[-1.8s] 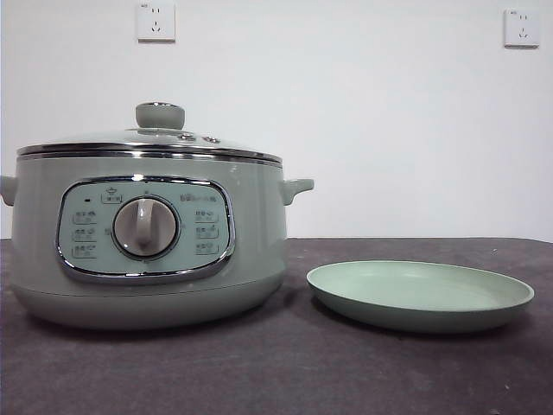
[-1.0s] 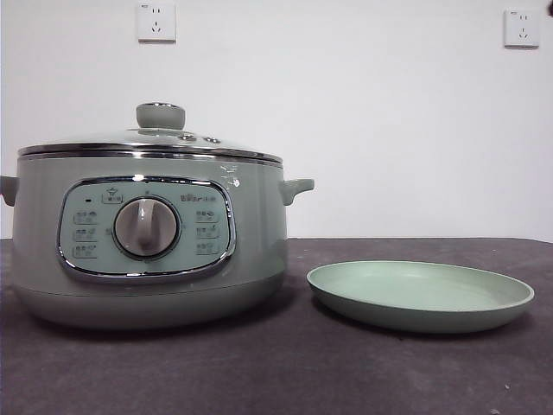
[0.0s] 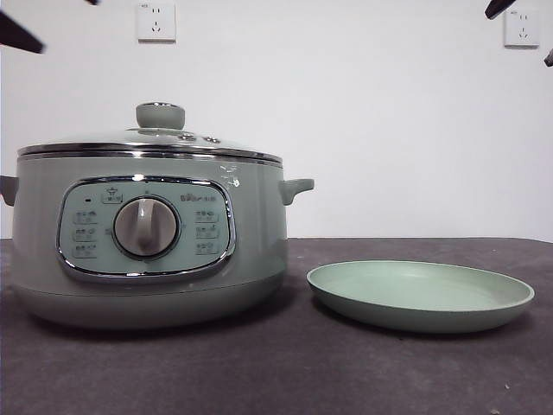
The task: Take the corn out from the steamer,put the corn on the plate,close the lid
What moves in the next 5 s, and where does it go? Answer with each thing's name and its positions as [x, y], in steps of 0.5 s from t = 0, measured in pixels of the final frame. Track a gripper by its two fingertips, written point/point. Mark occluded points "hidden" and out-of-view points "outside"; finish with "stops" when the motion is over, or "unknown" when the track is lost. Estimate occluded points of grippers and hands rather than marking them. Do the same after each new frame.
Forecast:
glass lid with knob: [150, 141] [150, 141] [151, 141] [130, 99] [82, 5] hidden hidden hidden [39, 3] [45, 5] [48, 6]
yellow corn cob: hidden hidden hidden hidden hidden hidden hidden hidden [229, 105] [345, 95] [397, 171]
left gripper: [43, 49]/[97, 3] [122, 93]/[176, 67] [138, 113]/[186, 101] [147, 126]/[189, 124] outside outside outside outside outside outside outside
right gripper: [488, 16]/[546, 63] [490, 20]/[547, 66] [490, 20]/[547, 66] [442, 19]/[497, 67] [285, 35]/[337, 82] [168, 106]/[227, 134] [144, 197]/[202, 207] [162, 211]/[207, 209] [212, 118]/[246, 102] [326, 114]/[357, 87] [375, 194]/[409, 171]

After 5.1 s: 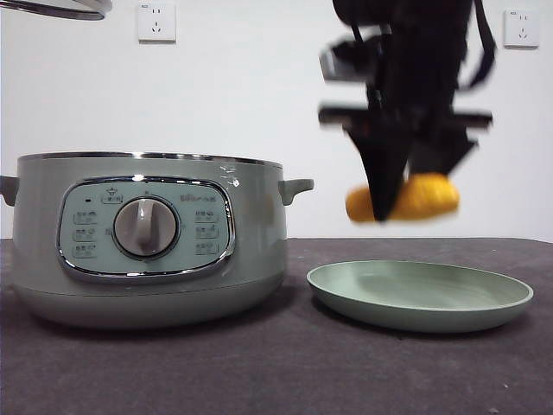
glass lid with knob: [48, 6] [48, 5] [51, 5] [63, 11] [103, 71] [141, 122] [150, 139] stops
yellow corn cob: [403, 199] [411, 263] [430, 281] stops
left gripper: outside outside outside outside [98, 52]/[148, 51] [136, 103]/[181, 101] [146, 125]/[189, 123] [143, 125]/[188, 121] [85, 86]/[145, 68] [11, 75]/[32, 48] outside
right gripper: [380, 221]/[416, 201] [389, 283]/[422, 266] [408, 300]/[441, 286] [403, 282]/[450, 275] [416, 179]/[465, 181] [454, 140]/[504, 144] [460, 136]/[511, 141] [461, 137]/[511, 142] [468, 135]/[511, 138] [490, 91]/[511, 91] [504, 122]/[521, 122]

